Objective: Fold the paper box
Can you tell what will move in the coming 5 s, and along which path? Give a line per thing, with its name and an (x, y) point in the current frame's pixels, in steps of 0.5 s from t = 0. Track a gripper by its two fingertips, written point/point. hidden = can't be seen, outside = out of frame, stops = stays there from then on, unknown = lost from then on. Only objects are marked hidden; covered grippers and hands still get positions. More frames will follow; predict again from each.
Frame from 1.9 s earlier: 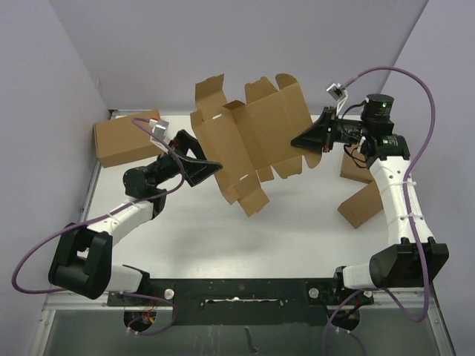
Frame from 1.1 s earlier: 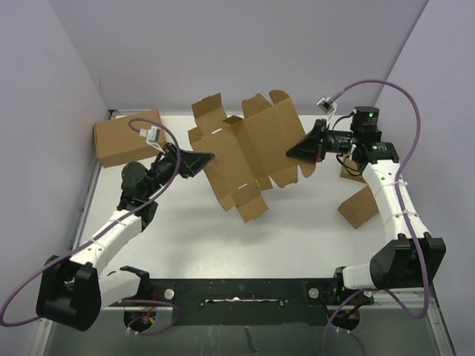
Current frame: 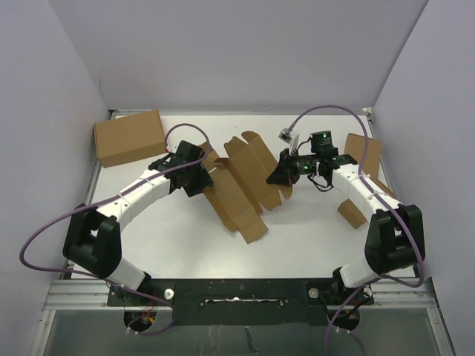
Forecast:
unfolded brown cardboard box blank: (246, 183) (246, 188) (246, 190) (244, 194) stops
robot's left gripper: (202, 191)/(211, 185) (210, 191)/(215, 188) (208, 196)/(219, 190) (190, 199)/(204, 192) (179, 188)/(187, 184) (188, 193)/(192, 190) (201, 196)/(205, 193) (204, 207)/(208, 205) (199, 206)/(209, 201) (162, 176)/(171, 169) (190, 176)/(196, 171)
robot's right gripper: (268, 180)/(268, 180) (267, 186)/(267, 185) (269, 187)/(269, 186) (274, 188)/(275, 187) stops

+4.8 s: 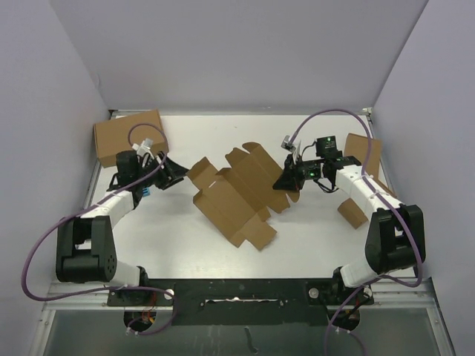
unfolded brown cardboard box blank: (242, 193) (242, 197) (242, 198) (244, 194) (245, 203) (248, 211) (248, 212) (248, 208) (251, 199) (251, 195) (250, 193)
robot's left gripper: (183, 177)/(189, 171) (197, 179)/(203, 175) (198, 183)/(204, 179) (196, 180)/(203, 177) (190, 202)/(198, 199) (215, 239)/(226, 235) (211, 234)/(223, 230) (216, 231)/(221, 228) (220, 216)/(224, 215) (226, 200)/(231, 197) (216, 211)/(225, 206)
robot's right gripper: (273, 186)/(274, 185) (273, 188)/(273, 187) (264, 186)/(264, 184) (265, 176)/(265, 174) (266, 186)/(266, 184) (266, 194)/(266, 192) (265, 194)/(266, 192) (266, 195)/(266, 193) (265, 194)/(265, 192) stops

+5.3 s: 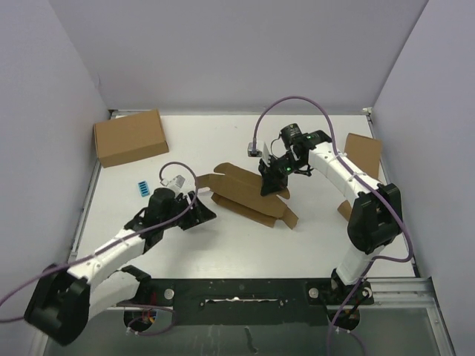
unfolded brown cardboard box blank: (249, 193) (246, 191) (246, 197) (246, 202) (250, 198) (267, 173) (273, 187) (270, 180) (269, 179) (268, 172) (268, 170)
robot's left gripper: (204, 219)/(214, 215) (172, 189)/(180, 186) (191, 171)/(195, 171) (201, 193)/(205, 194) (184, 190)/(192, 190) (186, 183)/(195, 182) (193, 185)/(200, 185) (208, 192)/(224, 193) (214, 186)/(221, 188) (220, 172)/(221, 173) (219, 178)/(220, 179)
robot's right gripper: (262, 194)/(262, 193) (262, 191)/(262, 189) (262, 191)/(262, 190) (266, 187)/(266, 185) (271, 177)/(271, 176) (282, 158)/(282, 156) (284, 165)/(284, 163) (284, 161)/(284, 159) (283, 161)/(283, 159) (285, 147)/(285, 145) (286, 167)/(286, 166)

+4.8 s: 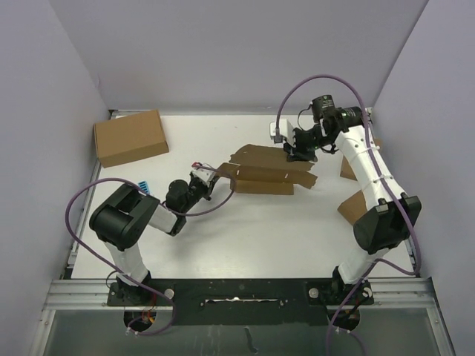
robot's left gripper: (217, 175)/(218, 176) (218, 183)/(220, 184) (219, 188)/(222, 191) (196, 184)/(205, 188) (205, 171)/(209, 173) (226, 176)/(230, 181) (220, 171)/(224, 177) (202, 165)/(205, 170) (222, 165)/(222, 171) (219, 175)/(219, 180) (211, 172)/(211, 178)
robot's right gripper: (287, 160)/(287, 159) (283, 168)/(283, 166) (282, 168)/(282, 166) (282, 169)/(282, 167) (282, 170)/(282, 168) (282, 170)/(282, 169) (282, 170)/(282, 169) (282, 171)/(282, 169) (282, 171)/(282, 169) (281, 172)/(281, 170) (278, 175)/(278, 174)

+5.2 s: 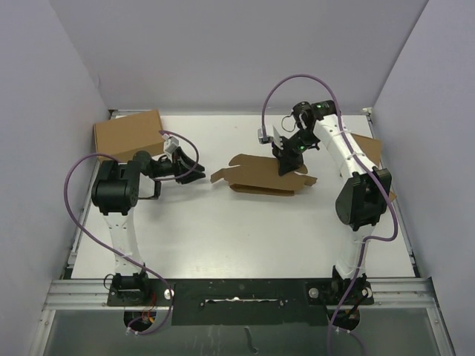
unfolded brown cardboard box blank: (264, 174) (264, 173) (265, 173) (266, 173) (265, 173) (264, 175) (262, 177) (262, 180) (260, 185) (260, 186) (258, 177)
robot's left gripper: (205, 169)/(206, 174) (212, 167)/(213, 171) (218, 172)/(218, 176) (223, 177)/(222, 181) (218, 178)/(217, 183) (206, 167)/(207, 174) (220, 173)/(221, 179) (220, 180)/(220, 186) (220, 184)/(221, 188) (216, 188)/(218, 192) (220, 199)/(222, 202)

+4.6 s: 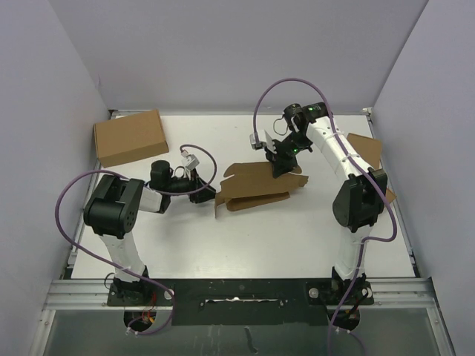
unfolded brown cardboard box blank: (260, 185) (257, 174) (257, 174) (257, 174) (258, 174) (259, 173) (259, 172) (258, 171) (258, 171) (258, 171) (258, 165)
robot's left gripper: (216, 191)/(218, 195) (221, 199)/(223, 201) (203, 186)/(205, 188) (198, 167)/(202, 169) (217, 172)/(220, 173) (219, 188)/(222, 189) (223, 178)/(227, 181) (223, 182)/(228, 187) (226, 179)/(231, 184) (227, 177)/(234, 182) (224, 174)/(232, 177)
robot's right gripper: (274, 176)/(274, 175) (269, 174)/(269, 173) (269, 175)/(269, 173) (269, 175)/(269, 173) (270, 175)/(270, 173) (270, 173)/(270, 171) (270, 172)/(270, 171) (269, 172)/(269, 171) (268, 172)/(268, 171) (267, 174)/(267, 173) (268, 169)/(268, 167)

